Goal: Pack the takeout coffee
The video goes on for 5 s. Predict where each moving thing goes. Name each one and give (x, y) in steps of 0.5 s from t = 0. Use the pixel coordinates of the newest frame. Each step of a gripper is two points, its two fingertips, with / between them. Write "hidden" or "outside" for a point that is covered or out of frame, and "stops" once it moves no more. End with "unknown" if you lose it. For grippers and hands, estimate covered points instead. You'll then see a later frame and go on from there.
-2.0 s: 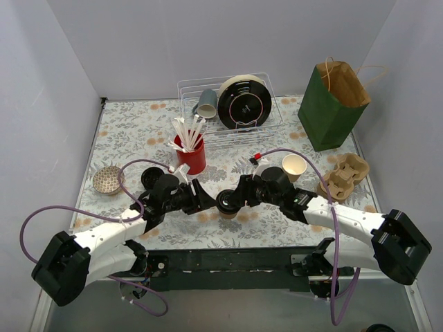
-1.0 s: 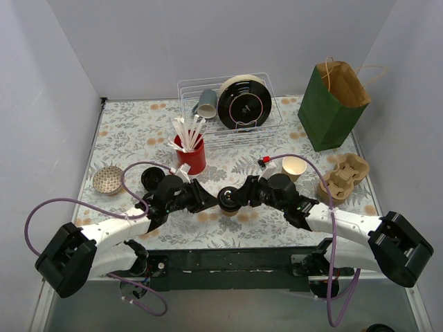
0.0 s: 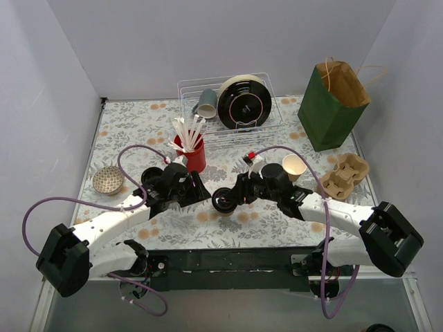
paper coffee cup with black lid: (224, 202) (222, 201) (219, 200) (219, 200) (219, 200) (220, 199) (222, 197) (227, 198) (231, 199) (233, 199) (234, 202)
robot's left gripper: (199, 199)/(210, 195) (198, 195)/(210, 192) (198, 193)/(209, 190) (197, 189)/(207, 185) (199, 193)/(207, 191) (203, 192)/(209, 190) (207, 191)/(211, 188) (196, 190)/(210, 184) (196, 189)/(212, 183) (210, 197)/(221, 193) (209, 195)/(220, 191)
robot's right gripper: (226, 196)/(232, 192) (221, 194)/(225, 189) (220, 193)/(223, 189) (220, 193)/(223, 189) (220, 193)/(223, 189) (221, 193)/(224, 189) (224, 192)/(227, 188) (228, 190)/(232, 187) (234, 193)/(245, 192) (240, 187)/(251, 185) (251, 189)/(257, 188)

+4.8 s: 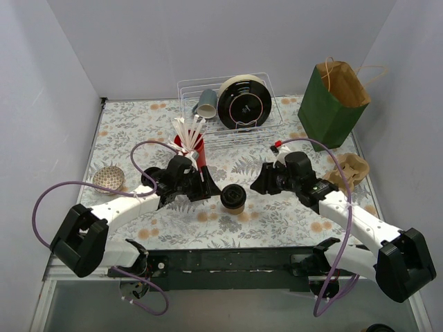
robot's left gripper: (210, 196)/(220, 192) (208, 191)/(221, 187) (214, 195)/(227, 193) (216, 194)/(228, 192) (215, 198)/(227, 196) (214, 200)/(228, 198) (217, 202)/(231, 200) (219, 204)/(232, 203) (224, 202)/(232, 201) stops
robot's right gripper: (251, 186)/(257, 185) (249, 198)/(255, 196) (248, 203)/(253, 203) (248, 205)/(253, 205) (248, 205)/(252, 204) (246, 206)/(250, 206) (245, 209)/(249, 208) (245, 208)/(249, 208) (245, 207)/(248, 206) (247, 205)/(249, 205) (251, 204)/(253, 204)

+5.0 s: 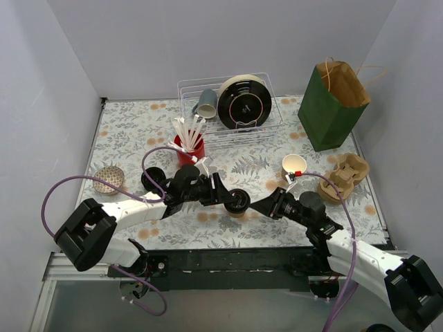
robot's right gripper: (251, 204)/(253, 204) (252, 199)/(256, 200) (252, 200)/(256, 201) (251, 196)/(254, 197) (250, 199)/(251, 200) (252, 198)/(252, 198) (252, 195)/(253, 195) (252, 195)/(253, 195) (249, 191)/(249, 191) (251, 195)/(256, 194) (249, 196)/(253, 195)

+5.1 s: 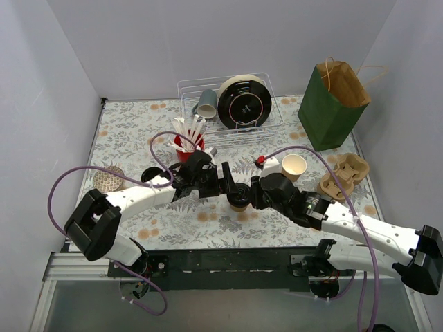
paper coffee cup with black lid: (239, 197) (237, 197) (236, 196) (237, 196) (238, 196) (238, 196) (236, 196) (235, 196) (242, 197) (277, 203) (302, 201)
robot's left gripper: (219, 194)/(238, 190) (202, 182)/(224, 177) (188, 184)/(211, 182) (220, 180)/(243, 189) (228, 182)/(251, 192) (227, 183)/(250, 193) (204, 175)/(230, 176) (169, 191)/(194, 186) (171, 190)/(196, 186) (172, 189)/(196, 185) (175, 189)/(199, 186)
robot's right gripper: (247, 194)/(251, 193) (238, 194)/(242, 192) (235, 190)/(246, 186) (255, 186)/(277, 178) (270, 188)/(292, 180) (271, 189)/(292, 181) (250, 196)/(272, 185) (226, 195)/(245, 182) (226, 196)/(243, 183) (267, 201)/(289, 194) (294, 193)/(317, 196)

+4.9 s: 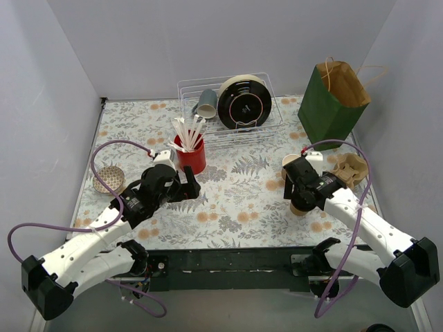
green paper bag: (332, 107) (332, 107) (332, 107) (332, 107) (332, 107) (332, 107) (338, 92) (336, 71) (285, 106) (244, 165) (228, 182)
robot's left gripper: (175, 189)/(199, 186) (176, 189)/(200, 186) (176, 189)/(200, 186) (180, 188)/(203, 187) (185, 188)/(207, 190) (183, 187)/(205, 188) (182, 187)/(204, 188) (180, 185)/(202, 186) (166, 181)/(188, 179) (152, 179)/(174, 174) (154, 180)/(176, 174)
robot's right gripper: (293, 194)/(316, 196) (297, 194)/(322, 197) (291, 184)/(316, 186) (303, 116)/(329, 113) (332, 95)/(354, 90) (325, 95)/(341, 91) (331, 94)/(331, 94) (338, 65)/(338, 65) (290, 122)/(290, 122) (260, 176)/(260, 176) (240, 192)/(240, 192)

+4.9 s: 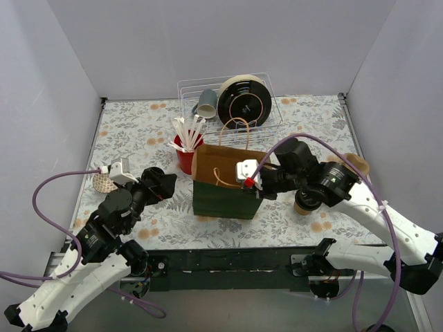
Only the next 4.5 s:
robot's right gripper: (243, 191)/(243, 191) (236, 195)/(236, 183) (233, 182)/(242, 155) (264, 130)/(292, 120) (333, 142)/(354, 147) (352, 167)/(366, 178) (349, 174)/(359, 182) (346, 182)/(356, 188) (349, 182)/(353, 185) (352, 180)/(353, 181)

